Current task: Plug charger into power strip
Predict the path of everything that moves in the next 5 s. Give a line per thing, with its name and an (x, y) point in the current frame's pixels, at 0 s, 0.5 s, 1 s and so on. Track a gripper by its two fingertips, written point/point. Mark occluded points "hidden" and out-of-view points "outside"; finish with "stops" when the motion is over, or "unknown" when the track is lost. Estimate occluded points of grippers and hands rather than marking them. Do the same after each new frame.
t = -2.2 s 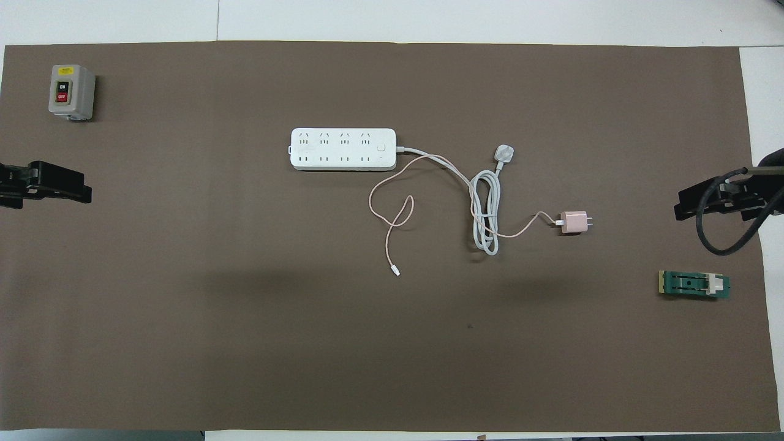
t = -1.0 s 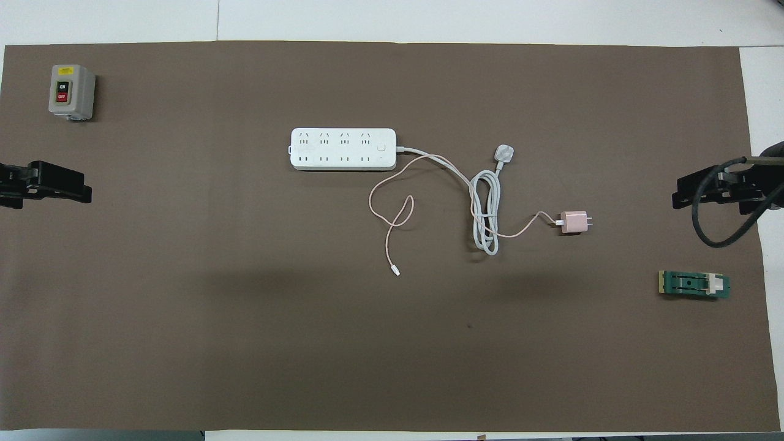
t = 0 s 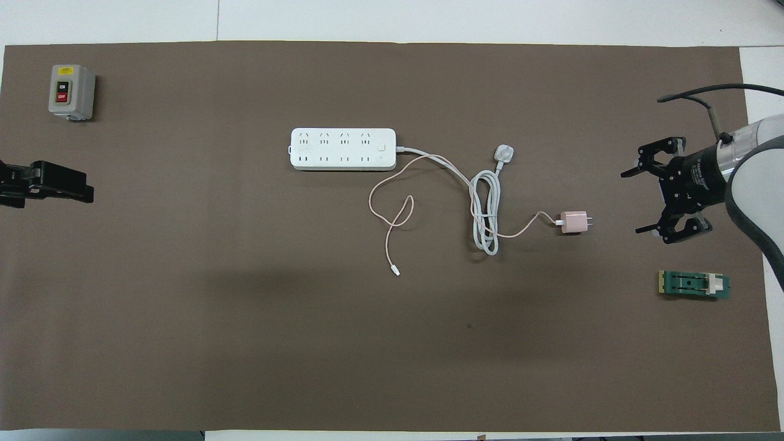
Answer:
pink charger with cable: (575, 222) (575, 222) (575, 222) (575, 222) (575, 222) (572, 224) (550, 215) (509, 198) (438, 207) (409, 203) (384, 199)
robot's left gripper: (85, 195)/(20, 201) (93, 191)/(30, 197) (170, 174)/(135, 191) (219, 173)/(216, 191) (273, 190)/(284, 201) (283, 180)/(299, 192) (292, 172)/(304, 189) (293, 171)/(305, 189) (293, 171)/(305, 188) (292, 170)/(304, 188) (302, 171)/(314, 189)
robot's right gripper: (639, 228)/(625, 177) (607, 231)/(597, 184) (592, 238)/(582, 195) (590, 246)/(579, 205) (590, 246)/(580, 206) (583, 239)/(578, 218) (572, 224)/(566, 202) (522, 211)/(516, 186) (448, 223)/(441, 196) (424, 216)/(418, 189) (411, 197)/(406, 170)

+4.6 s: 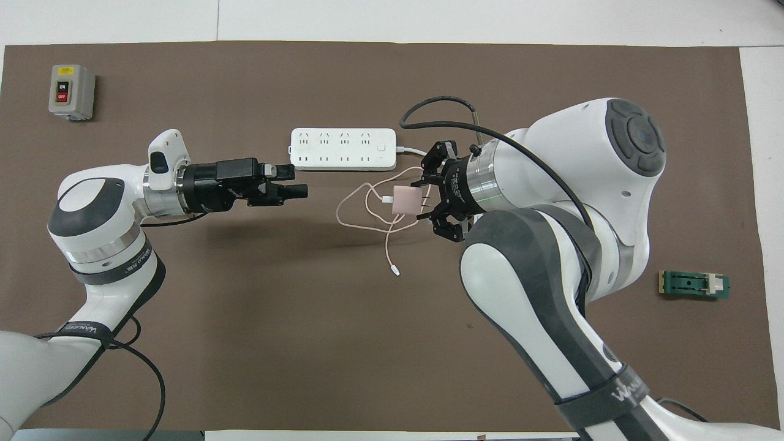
pink charger with cable: (407, 200) (380, 199) (354, 198) (351, 182) (341, 184) (344, 187) stops
robot's left gripper: (292, 170)/(305, 188) (304, 172)/(315, 189) (303, 171)/(315, 189) (303, 171)/(315, 189) (308, 172)/(317, 185) (309, 173)/(317, 183) (310, 171)/(317, 181) (315, 172)/(319, 181) (317, 172)/(319, 181) (328, 175)/(328, 183) (330, 175)/(331, 183)
robot's right gripper: (422, 214)/(417, 186) (407, 198)/(401, 170) (371, 209)/(364, 183) (367, 193)/(361, 167) (356, 197)/(351, 171) (357, 207)/(353, 181) stops

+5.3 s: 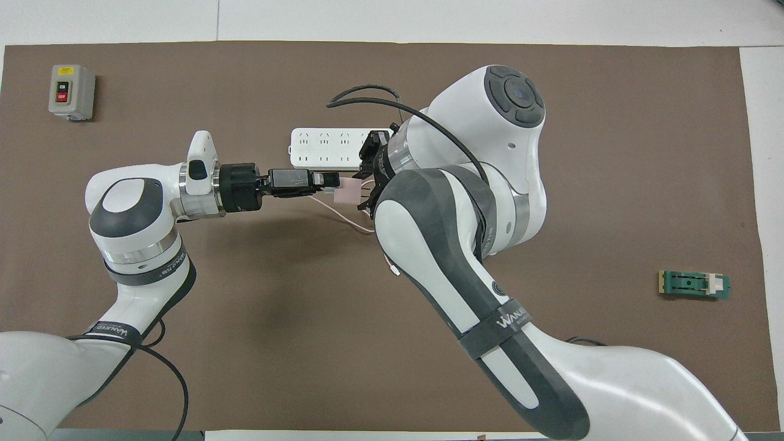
pink charger with cable: (348, 191) (348, 191) (333, 178) (263, 152) (150, 170) (72, 183) (58, 179) (82, 172) (131, 161) (181, 157) (228, 145)
robot's left gripper: (336, 176)/(336, 181) (337, 176)/(337, 179) (327, 164)/(327, 167) (258, 129)/(255, 133) (135, 160)/(126, 162) (67, 166)/(54, 166) (51, 168)/(35, 170) (64, 153)/(47, 158) (135, 143)/(118, 154) (166, 145)/(158, 162) (217, 132)/(212, 149)
robot's right gripper: (363, 205)/(358, 179) (363, 205)/(358, 179) (368, 215)/(359, 164) (390, 204)/(371, 155) (502, 188)/(462, 151) (634, 185)/(576, 164) (724, 203)/(660, 194) (742, 205)/(676, 204) (741, 204)/(675, 197) (753, 206)/(686, 197) (772, 197)/(706, 190)

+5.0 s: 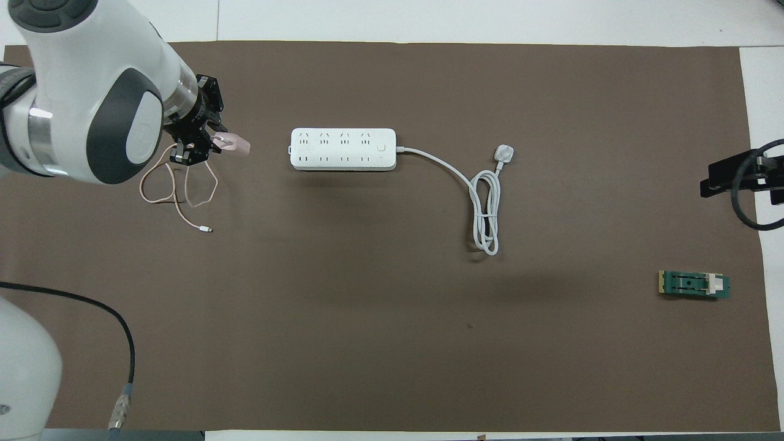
pink charger with cable: (232, 145) (262, 133) (272, 133) (285, 134) (289, 137) (292, 142) (295, 146) (299, 152) stops
robot's left gripper: (220, 131)/(215, 148) (252, 123)/(250, 138) (261, 124)/(259, 139) (273, 125)/(272, 140) (285, 126)/(284, 141) (281, 133)/(279, 148) (284, 136)/(283, 151) (289, 144)/(287, 158) stops

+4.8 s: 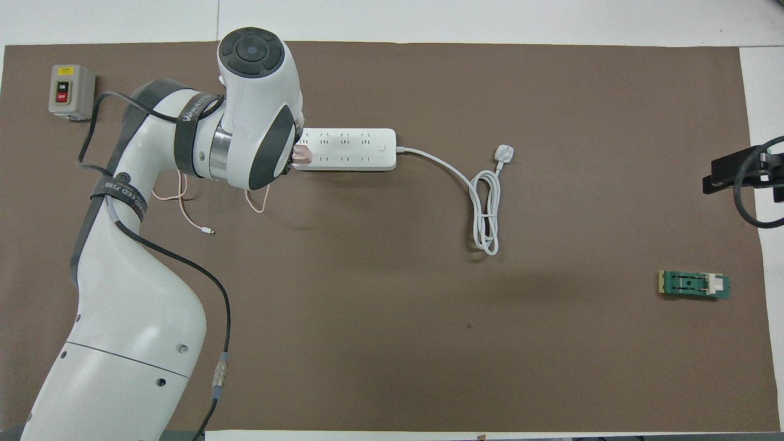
robot's left gripper: (289, 144)/(288, 158) (289, 145)/(287, 159) (289, 145)/(288, 160) (291, 147)/(290, 161) (291, 148)/(289, 162) (291, 147)/(289, 162) (290, 133)/(283, 173) (242, 104)/(230, 155) (164, 99)/(137, 149) (39, 125)/outside outside

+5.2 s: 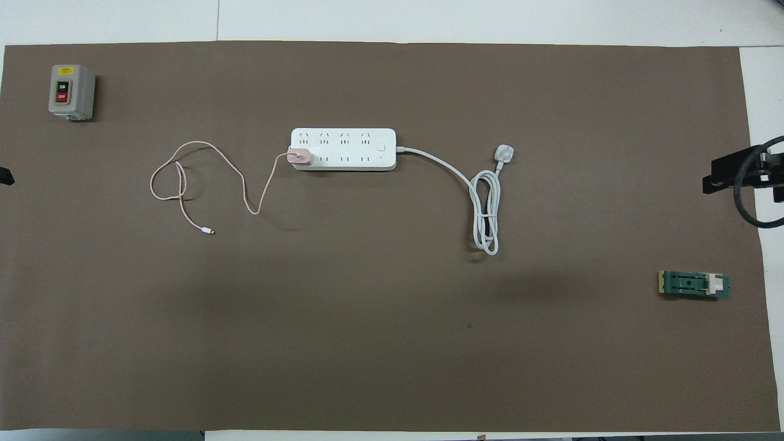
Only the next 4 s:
robot's left gripper: (3, 180)/outside (55, 202)/outside (66, 200)/(1, 222) (73, 203)/(6, 211) (71, 206)/(5, 213) (74, 209)/(6, 215) (80, 209)/(13, 215) (86, 190)/(20, 194) (99, 206)/(35, 210)

